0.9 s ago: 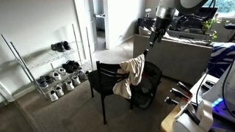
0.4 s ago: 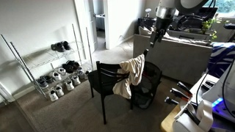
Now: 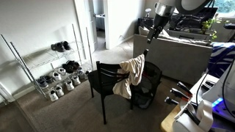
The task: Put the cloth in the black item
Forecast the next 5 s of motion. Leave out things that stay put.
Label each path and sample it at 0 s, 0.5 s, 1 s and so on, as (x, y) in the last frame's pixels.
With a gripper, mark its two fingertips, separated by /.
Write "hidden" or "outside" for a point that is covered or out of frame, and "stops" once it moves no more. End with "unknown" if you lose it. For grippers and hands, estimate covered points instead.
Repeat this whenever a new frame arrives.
beige cloth: (130, 75) (130, 75) (130, 75) (130, 75) (130, 75) (130, 75) (130, 75) (130, 75) (129, 76) (131, 73) (136, 67)
gripper: (155, 39)/(149, 43) (155, 38)/(149, 43) (156, 38)/(149, 43) (154, 38)/(148, 44) (145, 45)/(136, 50) (144, 51)/(135, 55) (142, 56)/(134, 60) (144, 60)/(136, 65) (142, 60)/(135, 64) (140, 62)/(136, 64) (141, 58)/(141, 58)

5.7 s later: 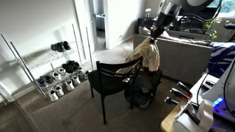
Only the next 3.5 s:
beige cloth: (142, 59) (151, 51) (159, 44) (167, 38) (162, 40) (156, 50) (147, 82) (145, 84)
gripper: (152, 43)/(151, 43) (155, 34)/(154, 34) (165, 27)/(164, 27) (173, 19)/(172, 19) (166, 21)/(165, 20) (163, 25)/(161, 25) (159, 32)/(152, 31) (150, 47)/(139, 46)

